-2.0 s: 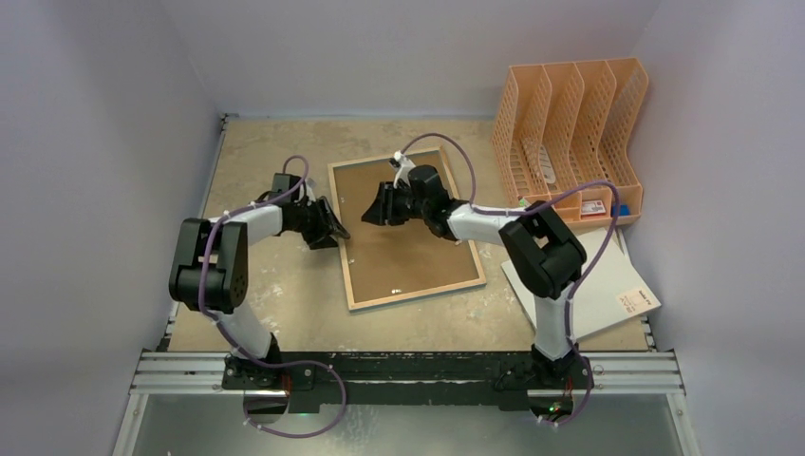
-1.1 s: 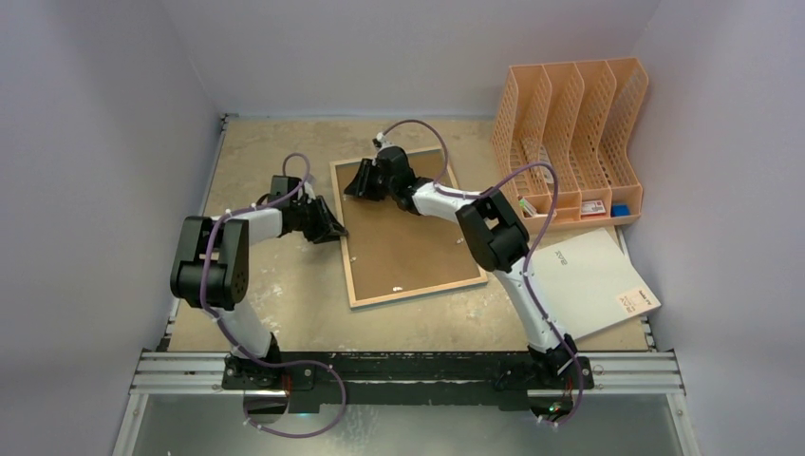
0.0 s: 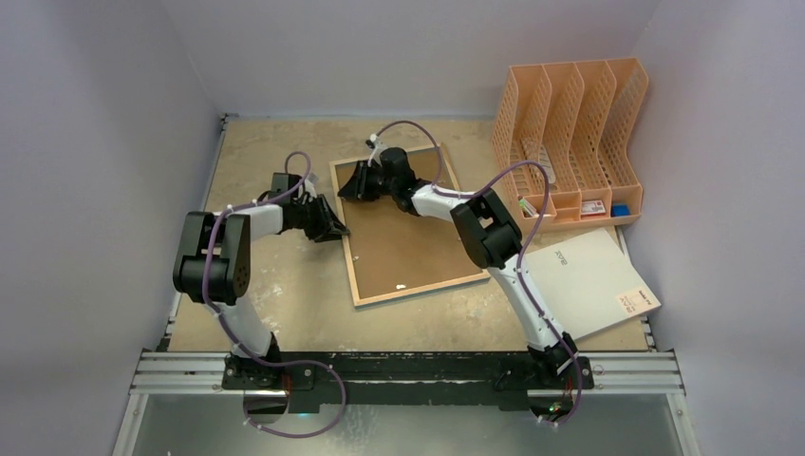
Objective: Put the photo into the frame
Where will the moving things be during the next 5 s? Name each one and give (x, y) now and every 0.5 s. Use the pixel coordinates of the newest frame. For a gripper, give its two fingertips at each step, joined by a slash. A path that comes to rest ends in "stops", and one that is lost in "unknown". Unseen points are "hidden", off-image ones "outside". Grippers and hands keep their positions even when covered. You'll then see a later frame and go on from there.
robot's right gripper: (338, 197)/(342, 197) (337, 198)/(341, 197) (336, 199)/(340, 197) (337, 196)/(343, 195) (339, 201)/(343, 199) (339, 201)/(343, 199) (339, 202)/(341, 200) (339, 203)/(341, 201) (347, 205)/(355, 203) (377, 231)/(383, 231) (371, 264)/(378, 266)

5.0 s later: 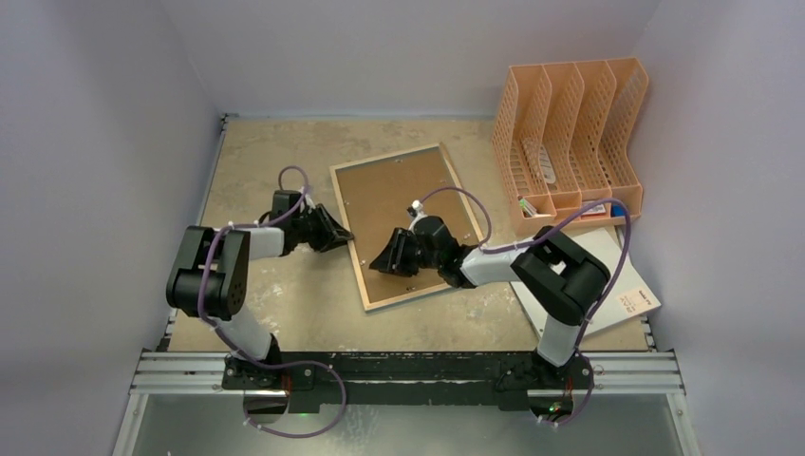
wooden picture frame: (406, 222) (404, 225) (402, 225) (399, 225) (396, 225) (397, 228) (395, 231) stops
robot's left gripper: (346, 242)/(351, 238) (345, 252)/(350, 248) (343, 249)/(347, 245) (339, 246)/(343, 242) (336, 245)/(341, 242) (336, 252)/(341, 248) stops
robot's right gripper: (371, 264)/(378, 267) (362, 277)/(368, 281) (354, 269)/(360, 274) (348, 262)/(355, 266) (348, 261)/(355, 266) (367, 267)/(371, 270) (352, 276)/(353, 276) (349, 274)/(349, 274) (356, 262)/(364, 266) (349, 270)/(353, 270) (341, 275)/(345, 274)

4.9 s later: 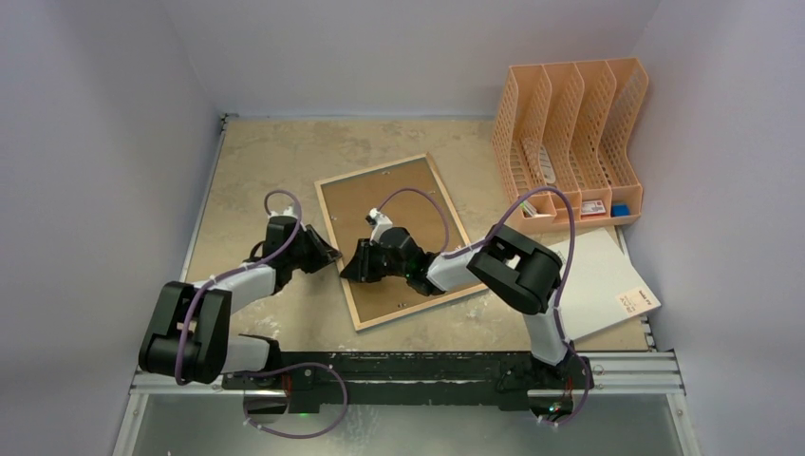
robot's left gripper: (334, 257)/(339, 254) (335, 256)/(339, 253) (327, 259)/(337, 254) (319, 266)/(335, 258) (322, 281)/(339, 272) (325, 280)/(340, 272) (327, 277)/(340, 271) (329, 274)/(341, 267) stops
robot's right gripper: (341, 275)/(345, 274) (341, 277)/(346, 275) (360, 224)/(372, 223) (448, 209)/(479, 217) (457, 234)/(486, 240) (455, 241)/(482, 242) (456, 245)/(471, 245) (453, 248)/(474, 249) (455, 249)/(474, 250) (462, 250)/(471, 250) (460, 250)/(467, 251)

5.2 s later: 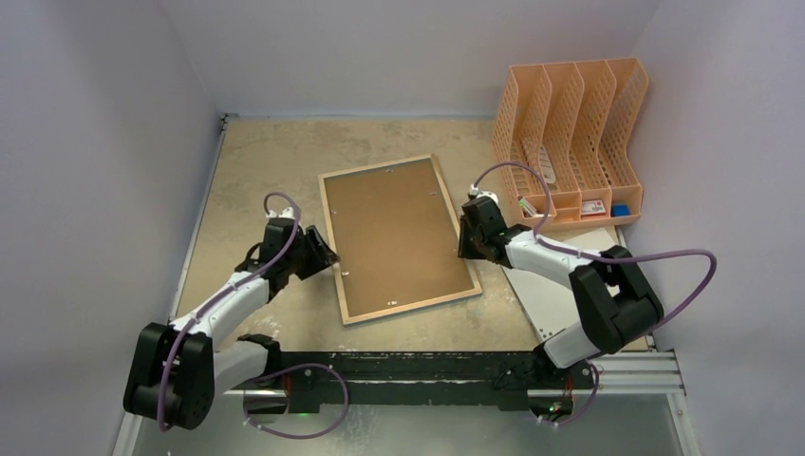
robot's left gripper: (324, 264)/(337, 257) (343, 260)/(357, 255) (338, 258)/(355, 252) (318, 265)/(337, 257) (323, 276)/(337, 269) (326, 275)/(339, 270) (326, 275)/(339, 269) (325, 276)/(338, 270) (316, 264)/(335, 256) (320, 255)/(334, 248) (328, 258)/(338, 255)
robot's right gripper: (459, 250)/(467, 250) (459, 246)/(466, 246) (452, 235)/(467, 237) (430, 195)/(453, 200) (428, 190)/(450, 195) (432, 192)/(448, 195) (437, 193)/(447, 195) (440, 195)/(447, 196) (429, 180)/(447, 183) (396, 184)/(408, 187) (383, 183)/(392, 186)

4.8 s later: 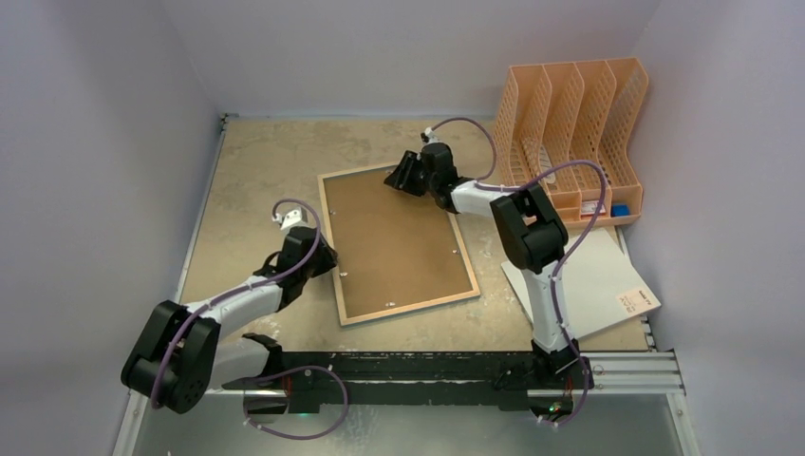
robot's right gripper: (385, 182)/(395, 185) (380, 176)/(388, 179) (381, 168)/(389, 172) (380, 165)/(388, 170) (391, 130)/(405, 135) (391, 171)/(405, 171) (384, 160)/(400, 151) (377, 169)/(390, 157) (377, 174)/(387, 162) (385, 171)/(393, 162) (389, 168)/(391, 166)

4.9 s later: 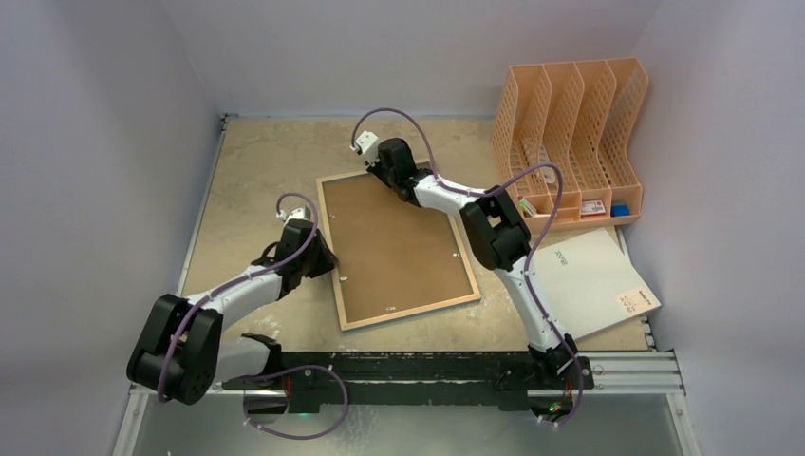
wooden picture frame: (391, 239) (391, 238) (391, 238) (391, 238) (391, 237) (396, 235) (400, 231) (401, 227) (401, 222) (378, 226) (362, 227)
robot's left gripper: (328, 262)/(335, 259) (327, 261)/(334, 259) (321, 256)/(338, 249) (317, 260)/(341, 250) (323, 256)/(347, 246) (333, 243)/(356, 234) (332, 240)/(355, 230) (337, 238)/(358, 230) (343, 215)/(362, 208) (331, 192)/(350, 186) (361, 208)/(378, 203)
robot's right gripper: (387, 169)/(390, 166) (388, 168)/(392, 165) (405, 127)/(425, 122) (443, 212)/(465, 213) (439, 227)/(456, 229) (439, 238)/(456, 240) (457, 221)/(483, 228) (450, 241)/(475, 246) (438, 252)/(460, 256) (393, 283)/(414, 284) (350, 293)/(369, 293)

